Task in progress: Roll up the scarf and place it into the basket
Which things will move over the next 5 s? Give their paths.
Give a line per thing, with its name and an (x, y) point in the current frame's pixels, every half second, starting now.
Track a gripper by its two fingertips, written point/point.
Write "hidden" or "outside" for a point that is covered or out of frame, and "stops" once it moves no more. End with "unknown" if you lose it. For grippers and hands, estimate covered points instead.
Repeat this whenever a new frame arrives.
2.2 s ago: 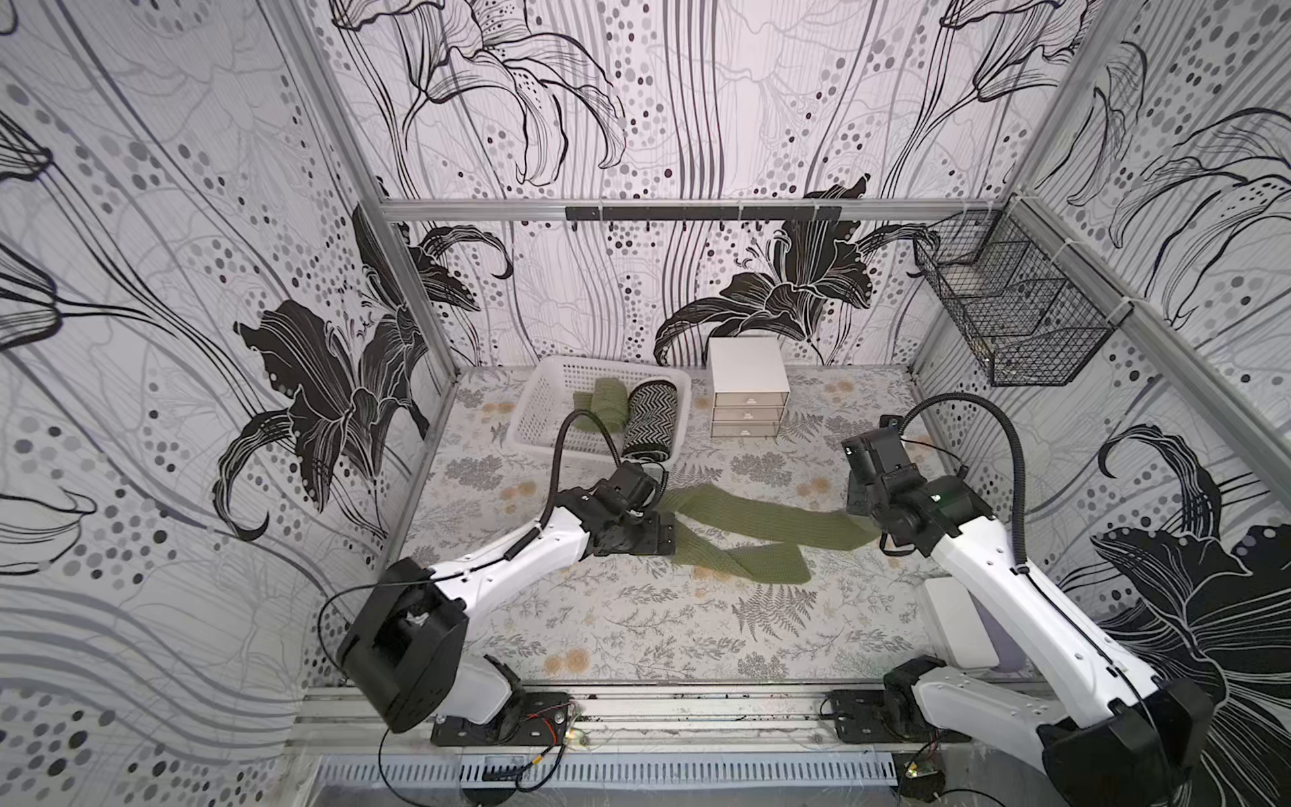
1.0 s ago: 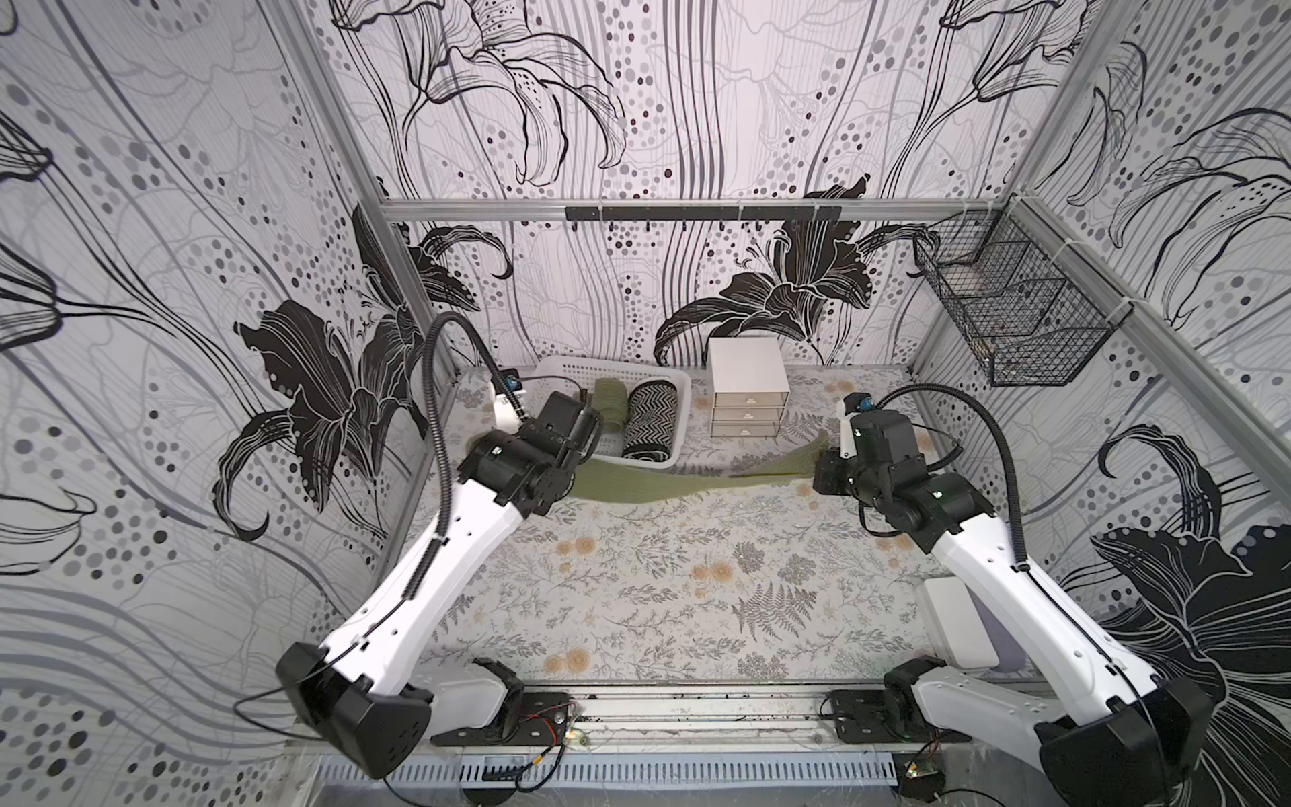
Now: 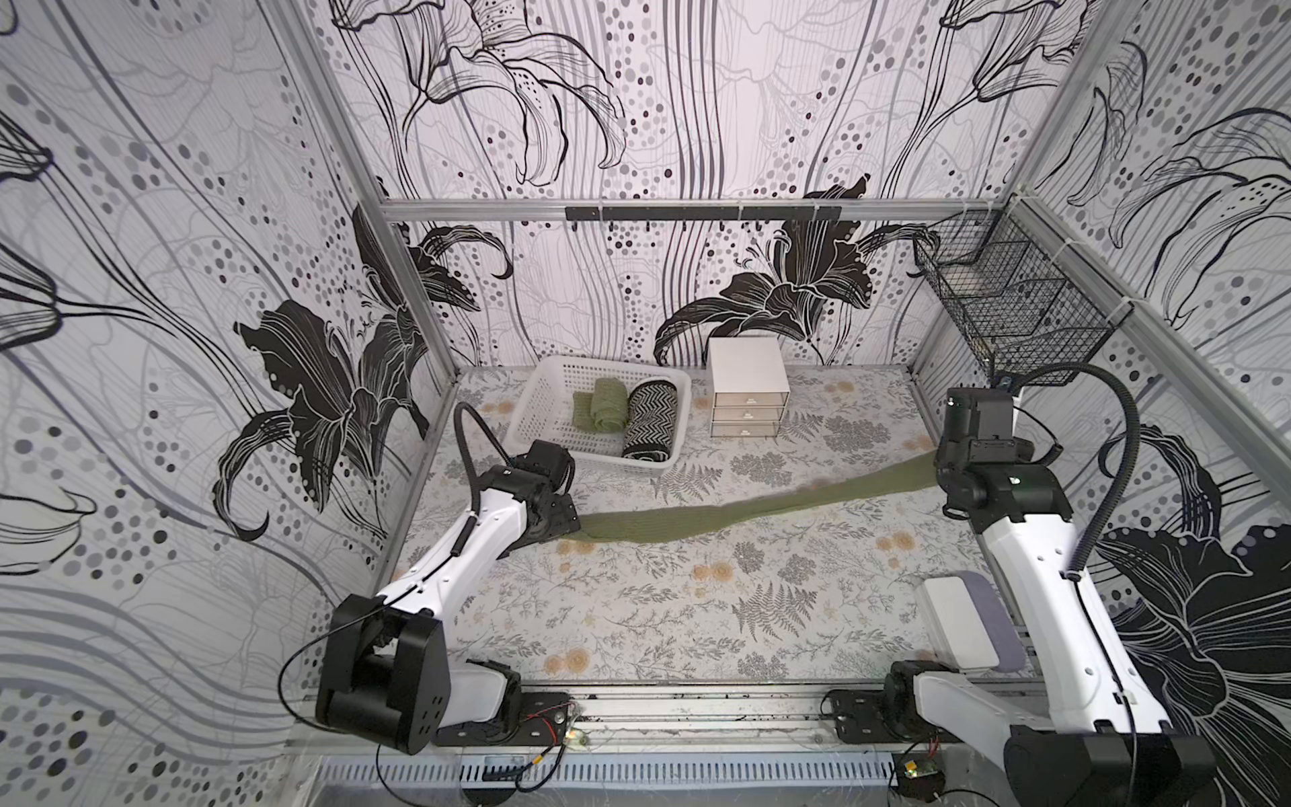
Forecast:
olive green scarf: (734, 512) (745, 524) (755, 533) (755, 533) (734, 529) (732, 525) (748, 537) (680, 541) (654, 545) stops
robot's left gripper: (508, 543)/(561, 525) (512, 536)/(558, 513) (538, 509)/(568, 493) (566, 508)/(568, 507) (510, 488)/(536, 474) (491, 533)/(541, 503) (498, 512)/(545, 481) (455, 511)/(500, 473) (446, 517)/(491, 479) (508, 544)/(550, 510) (513, 576)/(553, 538)
robot's right gripper: (991, 445)/(992, 445) (1004, 457)/(1005, 458) (978, 460)/(979, 461) (972, 460)/(973, 461) (957, 456)/(958, 457) (975, 449)/(976, 450) (973, 402)/(974, 402) (653, 505)/(653, 504) (548, 535)/(564, 523) (665, 521)/(692, 510) (743, 549)/(773, 541)

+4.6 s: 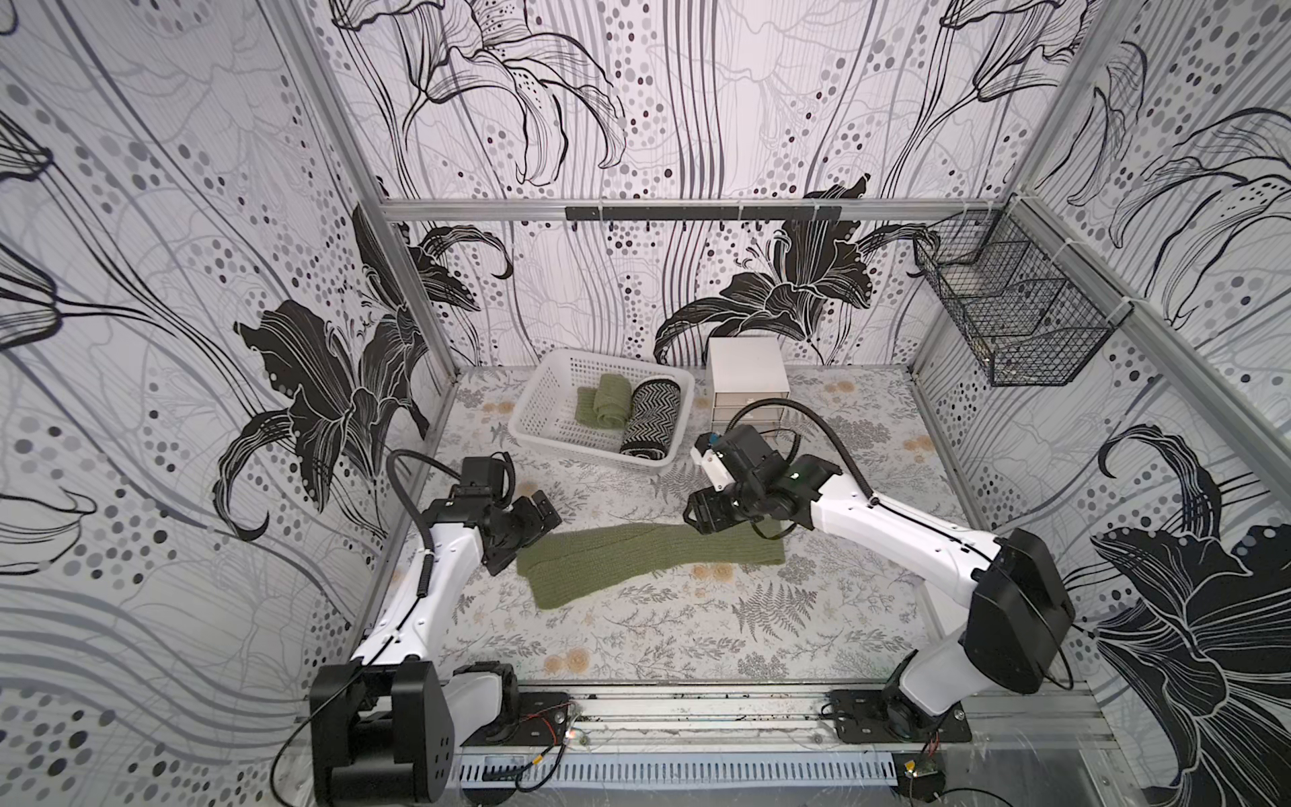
olive green scarf: (648, 553) (654, 552) (667, 548) (672, 544) (658, 538) (629, 537) (616, 537) (630, 529) (653, 526) stops
robot's left gripper: (516, 552)/(558, 519) (514, 576)/(555, 538) (549, 585)/(587, 559) (573, 579)/(574, 579) (566, 532)/(568, 531) (525, 533)/(527, 532) (532, 519)/(534, 517) (529, 507)/(531, 506) (535, 504)/(538, 503) (538, 523)/(549, 518) (511, 533)/(556, 507)
robot's right gripper: (685, 518)/(713, 508) (754, 555)/(785, 548) (783, 541)/(814, 538) (789, 523)/(820, 520) (796, 518)/(828, 516) (784, 524)/(811, 523) (740, 531)/(762, 534) (741, 538)/(742, 539) (789, 525)/(790, 525) (785, 522)/(808, 517) (779, 535)/(798, 534)

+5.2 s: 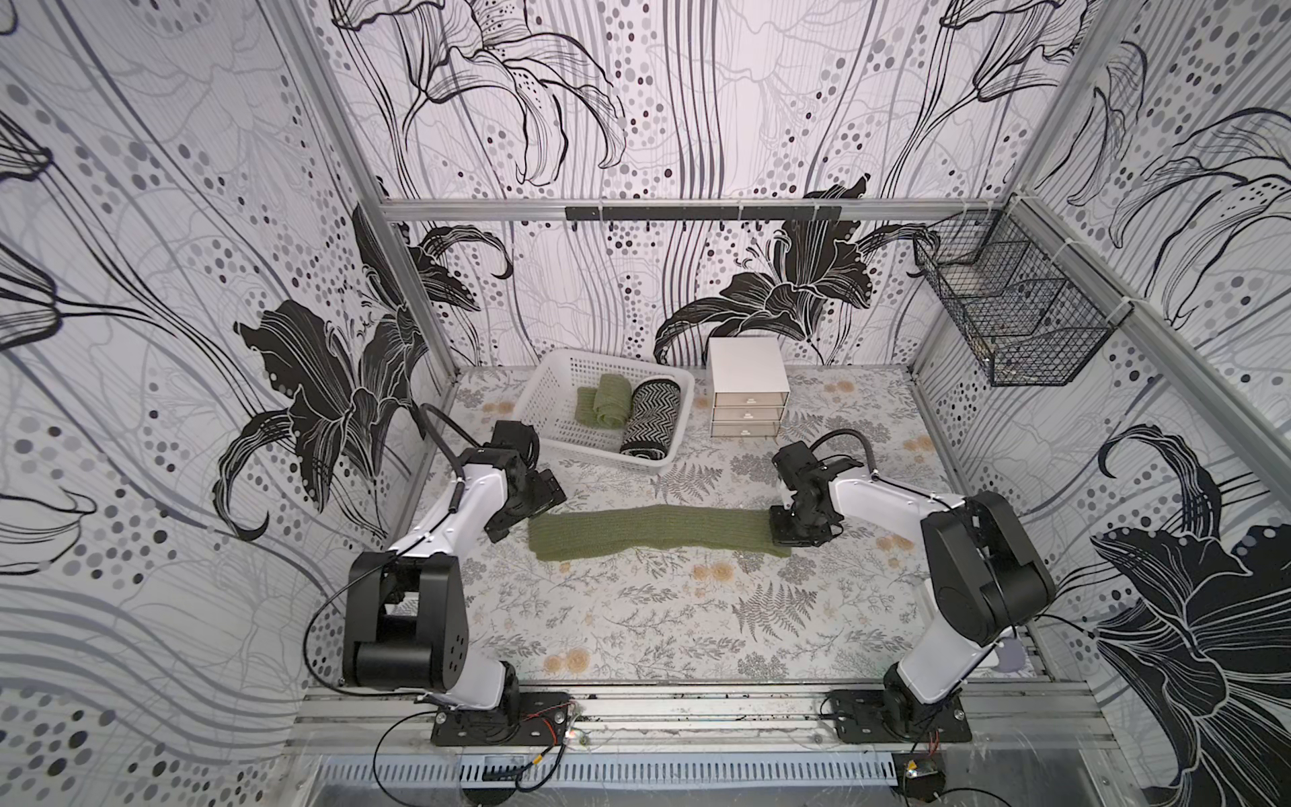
robot's left gripper: (507, 528)/(553, 501) (512, 518)/(558, 491) (518, 517)/(565, 491) (556, 528)/(600, 506) (609, 532)/(630, 522) (626, 520)/(627, 519) (612, 522)/(613, 522) (575, 526)/(605, 515) (625, 529)/(627, 528) (623, 552)/(628, 550) (633, 522)/(674, 505)
robot's right gripper: (785, 543)/(785, 543) (849, 512)/(850, 512) (661, 519)/(664, 518) (691, 528)/(720, 520) (742, 521)/(771, 518) (745, 521)/(773, 518) (713, 529)/(714, 529) (711, 515)/(711, 515) (710, 514)/(711, 514) (721, 514)/(721, 514) (733, 524)/(747, 522)

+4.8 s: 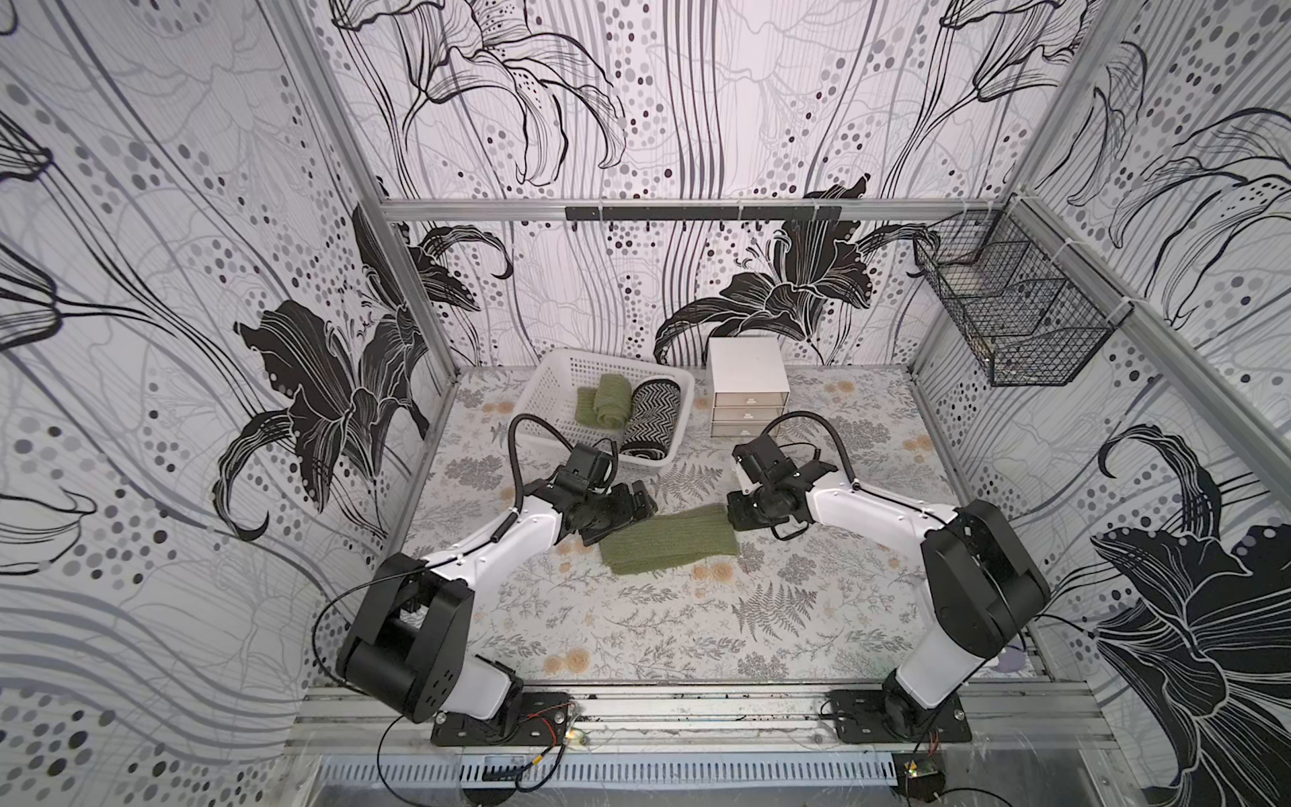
olive green scarf: (668, 539) (665, 539) (669, 540) (690, 545) (700, 547) (703, 547) (704, 546) (696, 546) (681, 544) (666, 541) (661, 543)
robot's left gripper: (615, 528)/(656, 509) (664, 513)/(705, 501) (687, 526)/(697, 524) (722, 538)/(723, 538) (727, 538)/(728, 538) (727, 538)/(728, 538) (727, 539)/(728, 539) (728, 539)/(728, 539) (695, 529)/(697, 529) (667, 526)/(669, 526) (661, 542)/(663, 542)
robot's right gripper: (730, 518)/(743, 516) (725, 528)/(738, 527) (731, 536)/(731, 536) (762, 549)/(763, 549) (762, 550)/(763, 550) (760, 567)/(779, 568) (767, 560)/(767, 560) (755, 542)/(755, 542) (731, 548)/(732, 548) (718, 535)/(719, 535) (695, 536)/(696, 536)

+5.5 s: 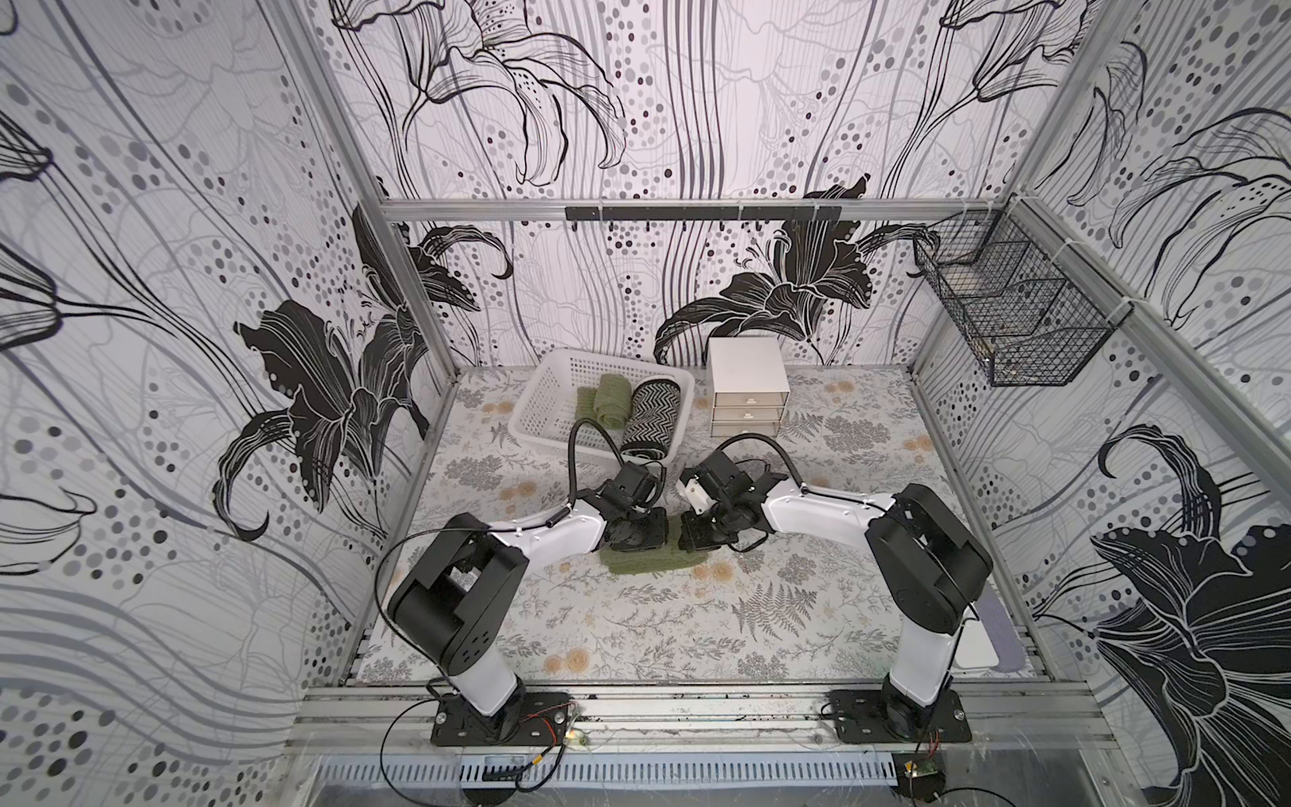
olive green scarf: (656, 545) (657, 542) (658, 539) (661, 541) (668, 545) (667, 547) (663, 547) (679, 550) (700, 554) stops
robot's left gripper: (658, 539)/(665, 538) (659, 536)/(681, 532) (678, 522)/(682, 521) (679, 524)/(685, 523) (684, 525)/(685, 525) (681, 531)/(682, 531) (679, 534)/(680, 534) (674, 532)/(681, 532) (700, 530)/(721, 526) (721, 538)/(721, 538) (700, 551)/(724, 543)
robot's right gripper: (681, 545)/(682, 545) (681, 547)/(682, 547) (681, 547)/(682, 547) (682, 547)/(683, 547) (700, 541)/(716, 540) (709, 527)/(727, 526) (690, 541)/(700, 541) (715, 547)/(716, 546) (739, 556)/(741, 556) stops

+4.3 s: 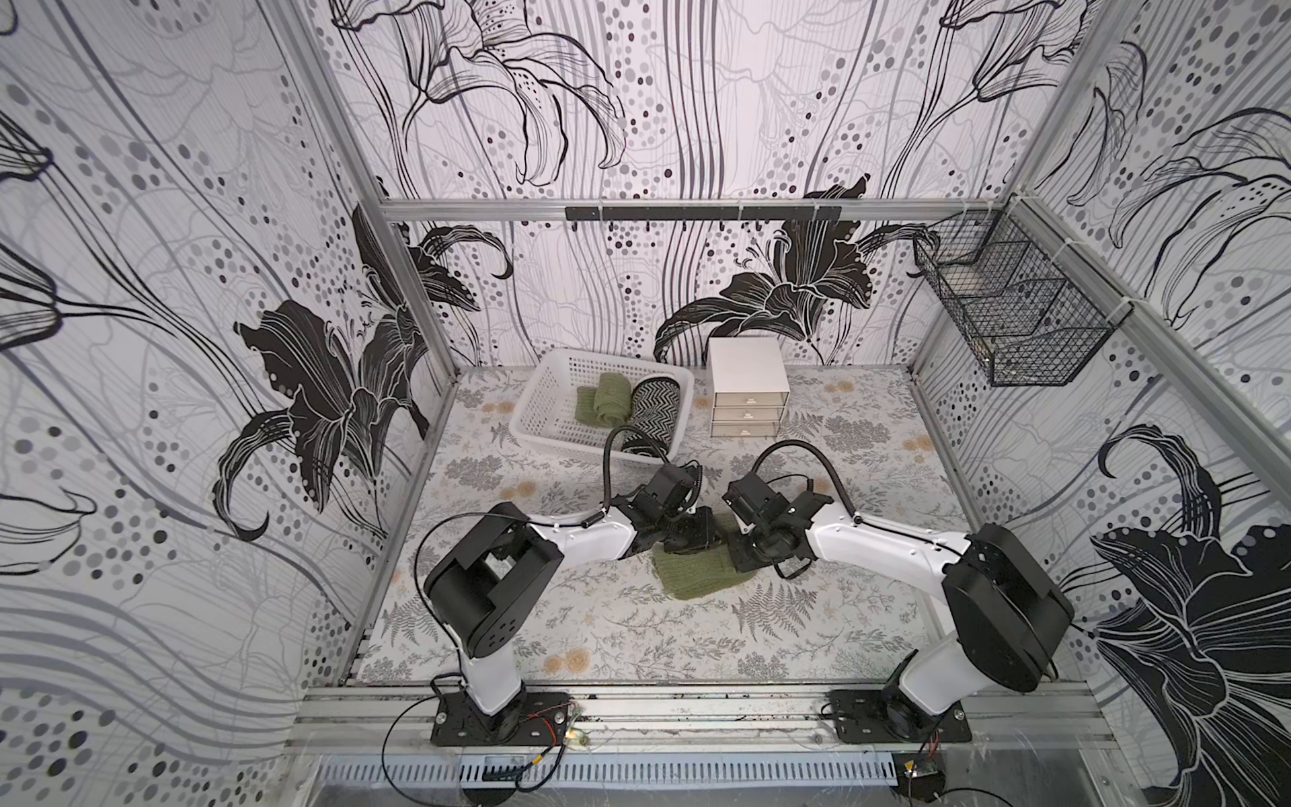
olive green scarf: (704, 555) (705, 554) (706, 553) (706, 554) (706, 558) (700, 559) (690, 564) (687, 567) stops
robot's left gripper: (718, 539)/(726, 537) (708, 554)/(709, 554) (705, 542)/(729, 533) (724, 530)/(725, 530) (711, 545)/(712, 545) (713, 545)/(714, 544) (698, 550)/(699, 550) (697, 563)/(698, 563) (700, 565)/(701, 565) (696, 564)/(697, 564) (663, 549)/(705, 554)
robot's right gripper: (741, 556)/(743, 556) (741, 554)/(747, 553) (741, 555)/(744, 555) (737, 556)/(744, 555) (762, 544)/(783, 543) (734, 548)/(752, 549) (729, 553)/(743, 561) (718, 557)/(729, 569) (720, 571)/(729, 584) (693, 571)/(698, 580) (704, 574)/(705, 575)

